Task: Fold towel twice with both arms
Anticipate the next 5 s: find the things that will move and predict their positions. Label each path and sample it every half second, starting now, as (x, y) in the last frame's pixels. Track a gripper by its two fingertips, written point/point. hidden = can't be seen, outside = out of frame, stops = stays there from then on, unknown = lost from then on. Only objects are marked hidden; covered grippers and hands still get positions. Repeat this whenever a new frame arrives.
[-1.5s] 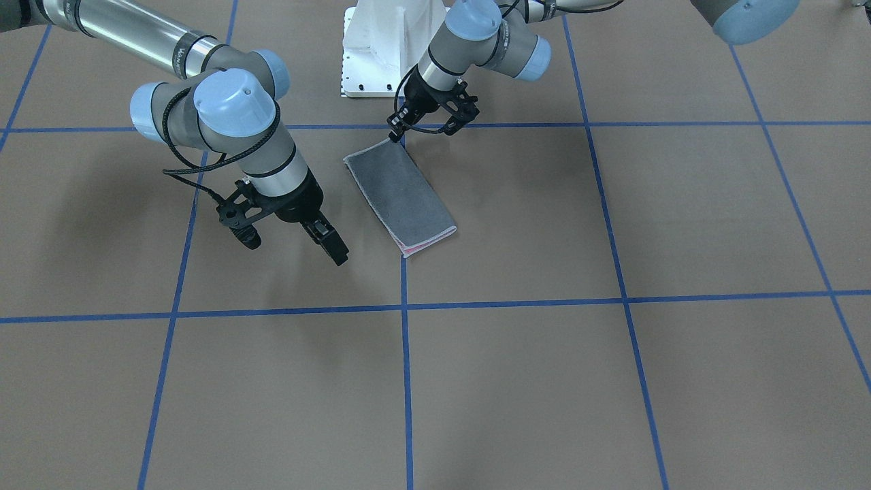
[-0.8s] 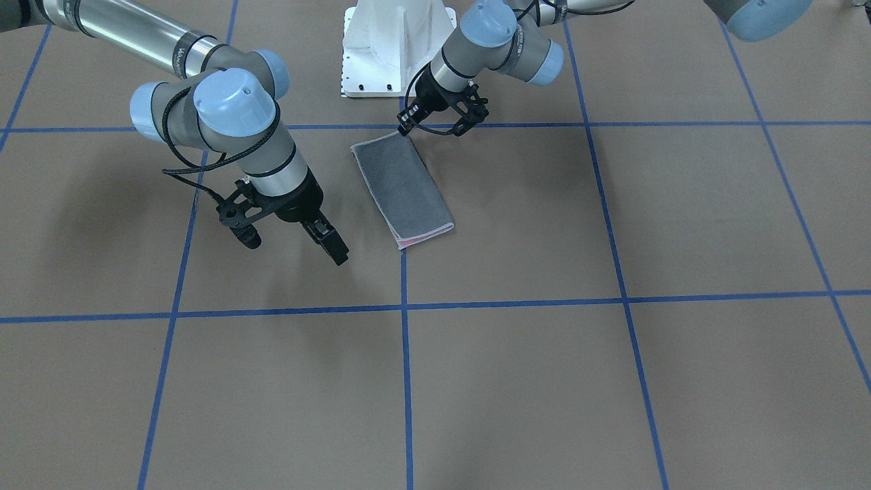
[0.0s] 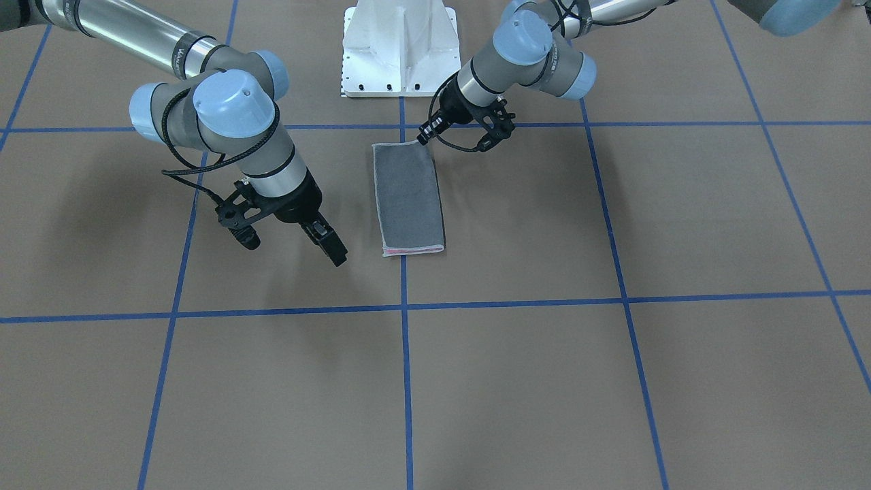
grey towel with pink inner side: (408, 199) (409, 204) (410, 210) (408, 222) (406, 234) (403, 239) (401, 243) stops
robot's left gripper: (420, 142)/(420, 142) (428, 154)/(428, 154) (429, 166)/(429, 166) (416, 188)/(416, 188) (418, 222)/(418, 222) (408, 232)/(408, 232) (395, 236)/(395, 236) (394, 253)/(393, 253) (393, 265)/(393, 265) (398, 274)/(387, 284) (413, 263)/(385, 290)
robot's right gripper: (341, 262)/(315, 233) (336, 264)/(310, 234) (324, 267)/(298, 237) (303, 272)/(278, 241) stops

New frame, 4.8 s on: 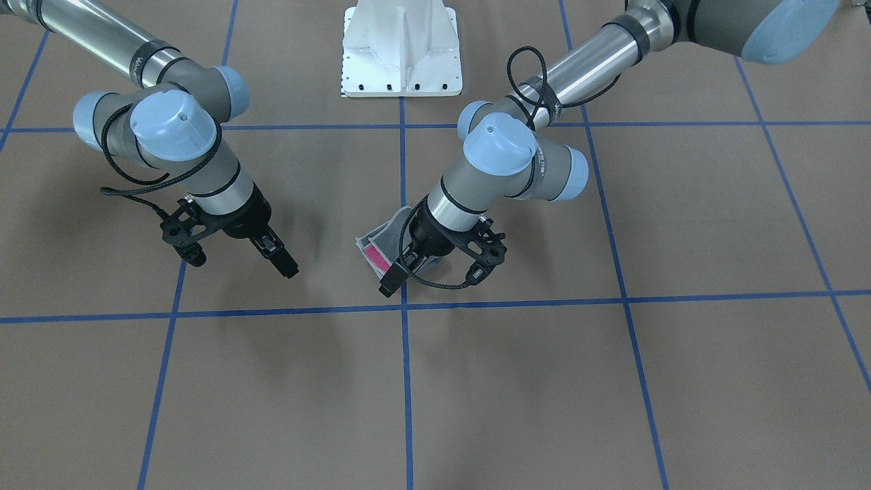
robot's left gripper: (408, 269)/(386, 291) (418, 258)/(391, 284) (421, 254)/(395, 279) (423, 255)/(398, 280) (421, 254)/(394, 279) (460, 245)/(435, 271) (501, 243)/(480, 271) (503, 244)/(482, 272) stops
robot's right gripper: (293, 273)/(268, 242) (304, 270)/(279, 240) (306, 269)/(280, 239) (308, 268)/(282, 238) (331, 261)/(302, 233) (370, 240)/(338, 217) (388, 222)/(356, 213) (386, 222)/(365, 220) (388, 228)/(370, 228) (389, 235)/(371, 235) (392, 244)/(374, 246)

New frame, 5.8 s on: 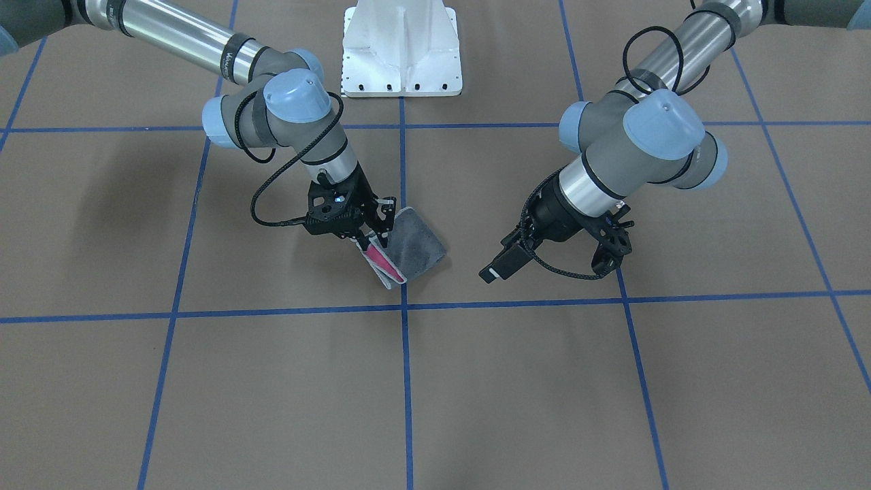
robot's right gripper: (386, 245)/(367, 248) (379, 245)/(361, 248) (381, 244)/(363, 247) (378, 244)/(367, 245) (378, 242)/(368, 244) (379, 240)/(369, 241) (377, 239)/(372, 240) (377, 235)/(376, 235) (372, 233)/(371, 234) (368, 237)/(367, 237) (358, 239)/(358, 239)

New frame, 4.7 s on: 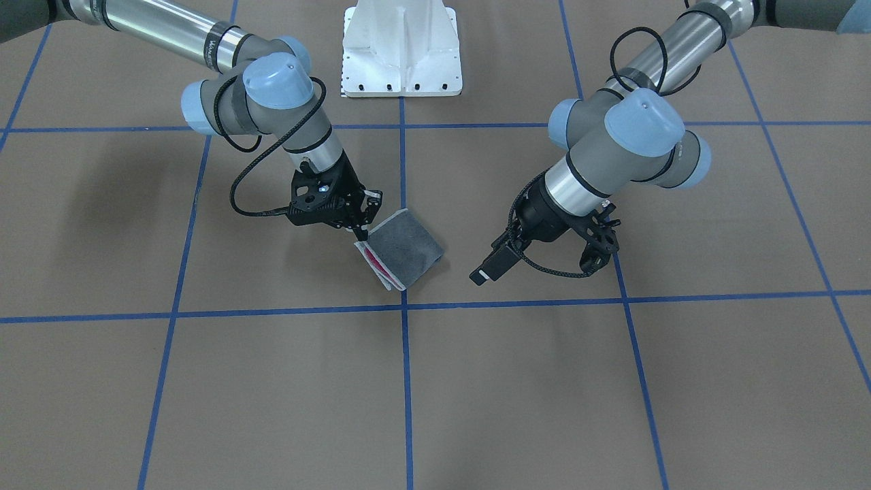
grey towel with pink inner side: (400, 249) (395, 249) (389, 248) (384, 247) (380, 246) (375, 244) stops
robot's left gripper: (494, 251)/(474, 280) (494, 251)/(474, 279) (493, 250)/(473, 279) (493, 249)/(473, 277) (492, 249)/(472, 277) (478, 247)/(456, 273) (421, 237)/(396, 254) (399, 226)/(374, 231) (400, 233)/(372, 235) (393, 247)/(364, 249) (398, 254)/(369, 256)
robot's right gripper: (365, 238)/(364, 238) (357, 239)/(356, 239) (354, 238)/(353, 238) (347, 234)/(346, 234) (338, 231)/(338, 231) (339, 213)/(313, 216) (291, 214)/(247, 217) (255, 227)/(211, 227) (250, 228)/(206, 228) (243, 230)/(199, 229) (241, 231)/(197, 229)

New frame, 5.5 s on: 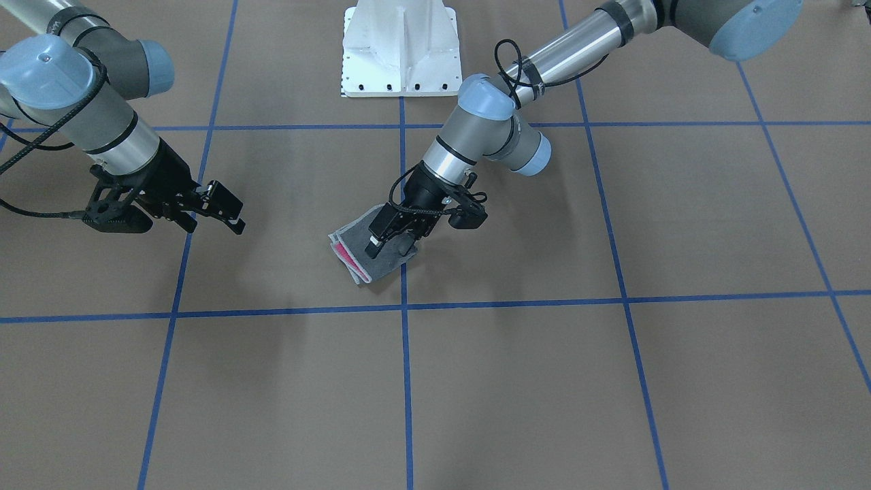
robot's left gripper: (398, 253)/(369, 256) (396, 252)/(367, 255) (397, 251)/(368, 254) (392, 246)/(363, 248) (386, 237)/(356, 237) (389, 239)/(360, 240) (386, 233)/(356, 234) (455, 231)/(425, 234) (626, 252)/(589, 253) (781, 257)/(727, 254) outside/(814, 188)
robot's right gripper: (241, 230)/(197, 229) (242, 230)/(198, 229) (243, 229)/(199, 228) (243, 229)/(199, 228) (242, 230)/(198, 228) (241, 230)/(197, 229) (239, 231)/(196, 229) (198, 241)/(153, 239) (106, 261)/(51, 262) (15, 260)/outside outside

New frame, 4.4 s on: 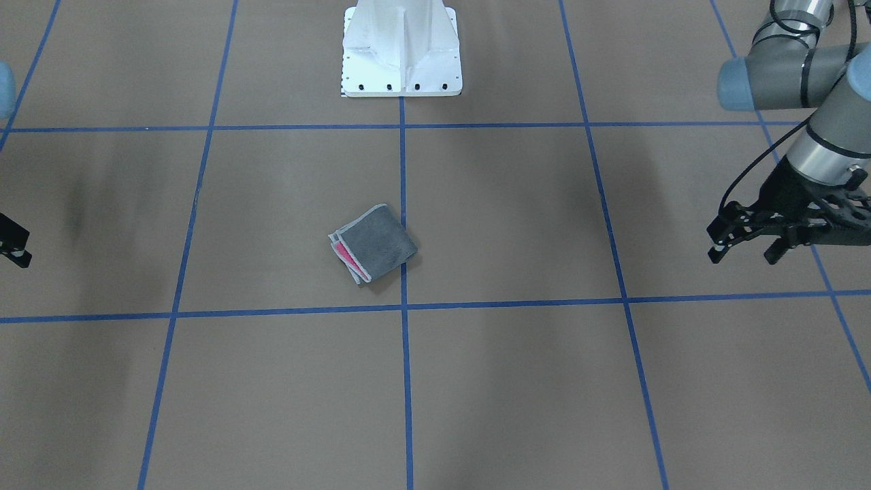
robot's left gripper: (763, 260)/(711, 259) (859, 204)/(800, 199) outside/(857, 153) outside/(861, 144) outside/(862, 146) outside/(863, 145) outside outside stops
robot's right gripper: (27, 262)/outside outside outside outside stops

